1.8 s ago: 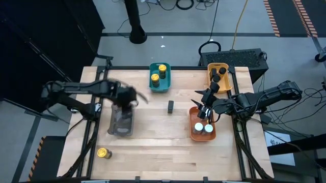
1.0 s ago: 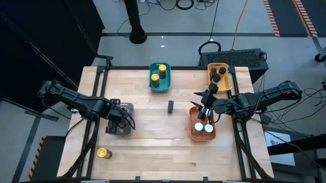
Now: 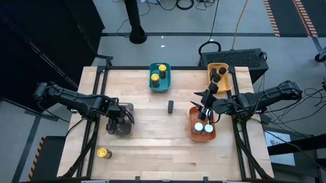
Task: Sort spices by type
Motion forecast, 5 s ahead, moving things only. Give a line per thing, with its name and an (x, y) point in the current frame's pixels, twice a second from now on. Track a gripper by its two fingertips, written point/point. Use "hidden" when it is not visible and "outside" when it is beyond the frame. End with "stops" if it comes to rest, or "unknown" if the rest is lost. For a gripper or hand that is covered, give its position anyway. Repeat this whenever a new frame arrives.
robot's left gripper: (119, 114)/(118, 120) (120, 113)/(120, 120) (120, 111)/(120, 118) (120, 110)/(120, 119) (121, 113)/(121, 122) (118, 133)/(121, 139) (106, 146)/(108, 155) (99, 148)/(101, 158) (100, 149)/(102, 159) (102, 146)/(104, 157) (104, 147)/(106, 157)

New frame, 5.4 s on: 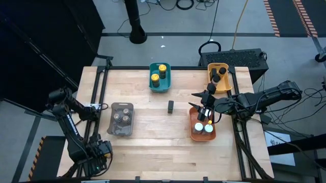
yellow-lidded spice jar: (105, 154) (104, 158) (121, 135) (143, 105) (161, 81) (162, 79) (162, 80) stops
robot's left gripper: (105, 149)/(106, 157) (104, 150)/(106, 158) (127, 141)/(128, 150) (149, 92)/(149, 100) (159, 74)/(159, 82) (160, 73)/(159, 81) (162, 75)/(161, 82) (162, 77)/(161, 84) (165, 76)/(163, 84) stops

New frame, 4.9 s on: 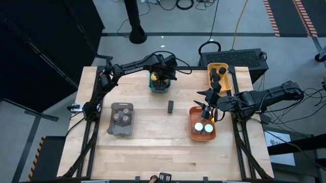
robot's left gripper: (165, 77)/(164, 85) (165, 77)/(164, 85) (165, 77)/(164, 84) (165, 76)/(164, 83) (165, 75)/(164, 83) (165, 71)/(164, 80) (166, 74)/(165, 83) (164, 93)/(161, 105) (147, 107)/(148, 119) (141, 112)/(143, 124) (135, 108)/(138, 120)
robot's right gripper: (194, 100)/(197, 93) (194, 100)/(197, 93) (194, 100)/(197, 93) (194, 100)/(197, 93) (194, 100)/(197, 93) (194, 100)/(197, 93) (194, 100)/(197, 93) (193, 101)/(196, 93) (189, 105)/(192, 98) (177, 104)/(181, 99) (173, 103)/(179, 100)

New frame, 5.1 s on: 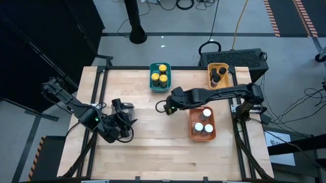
black rectangular spice tin: (171, 107) (171, 107) (171, 107) (173, 107) (186, 101) (218, 83) (227, 82) (225, 82) (223, 83) stops
robot's right gripper: (172, 104)/(178, 102) (167, 103)/(173, 101) (167, 106)/(174, 104) (169, 107)/(172, 106) (180, 100)/(183, 99) (215, 77)/(219, 76) (227, 79)/(231, 79) (222, 79)/(225, 79) stops

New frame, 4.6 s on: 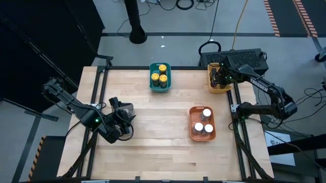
robot's left gripper: (132, 104)/(136, 115) (132, 104)/(136, 115) (132, 104)/(136, 115) (132, 104)/(136, 115) (133, 105)/(137, 116) (144, 109)/(147, 122) (135, 100)/(135, 113) (121, 91)/(123, 103) (121, 90)/(123, 101) (126, 94)/(128, 105) (127, 95)/(128, 105)
robot's right gripper: (221, 81)/(225, 81) (221, 81)/(225, 81) (220, 81)/(226, 81) (219, 76)/(224, 76) (198, 85)/(202, 82) (180, 100)/(181, 93) (180, 98)/(181, 91) (196, 93)/(197, 86) (207, 95)/(207, 89) (218, 100)/(219, 93) (238, 108)/(237, 100)

